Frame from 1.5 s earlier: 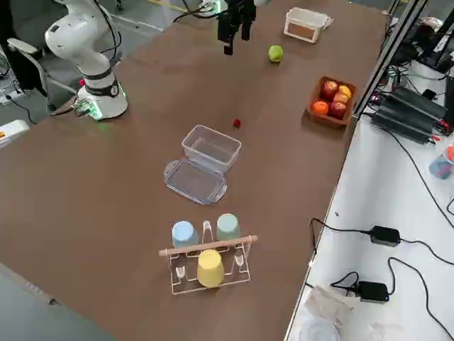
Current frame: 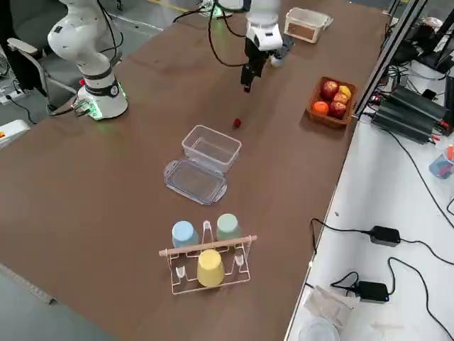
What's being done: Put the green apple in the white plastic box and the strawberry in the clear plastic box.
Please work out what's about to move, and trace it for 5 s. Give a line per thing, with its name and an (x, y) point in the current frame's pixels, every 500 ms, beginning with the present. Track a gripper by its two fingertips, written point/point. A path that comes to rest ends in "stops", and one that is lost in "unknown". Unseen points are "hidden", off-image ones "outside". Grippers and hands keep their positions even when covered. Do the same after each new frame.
green apple: (275, 54) (275, 54) (275, 54) (275, 54) (276, 53) (276, 53) (284, 42) (304, 16) (315, 3) (314, 11) hidden
red strawberry: (237, 124) (237, 124) (237, 124) (237, 124) (237, 124) (237, 124) (237, 124) (237, 124) (234, 122) (228, 119) (223, 128)
robot's left gripper: outside (293, 12)/(296, 5) (281, 35)/(285, 27) (280, 47)/(281, 39) (277, 54)/(276, 45) (275, 56)/(273, 48) (283, 47)/(281, 39) (310, 6)/outside (319, 1)/outside (317, 14)/(313, 8) (315, 16)/(311, 9)
robot's right gripper: (247, 90)/(258, 76) (247, 114)/(256, 101) (238, 127)/(247, 114) (235, 126)/(244, 113) (233, 126)/(242, 114) (232, 127)/(240, 115) (231, 129)/(239, 118) (234, 127)/(237, 122) (233, 129)/(237, 124) (225, 119)/(229, 114) (215, 139)/(219, 134)

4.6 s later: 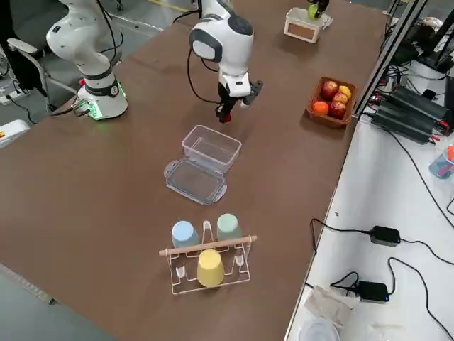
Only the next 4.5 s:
red strawberry: (227, 118) (222, 131) (217, 144) (208, 150) stops
robot's left gripper: (316, 15)/(312, 8) (316, 16)/(311, 8) (324, 2)/outside outside outside outside stops
robot's right gripper: (223, 122)/(227, 116) (214, 143)/(218, 137) (214, 149)/(217, 142) (212, 151)/(219, 139) (227, 134)/(238, 119) (241, 112)/(252, 97) (228, 68)/(242, 54) (222, 62)/(238, 49) stops

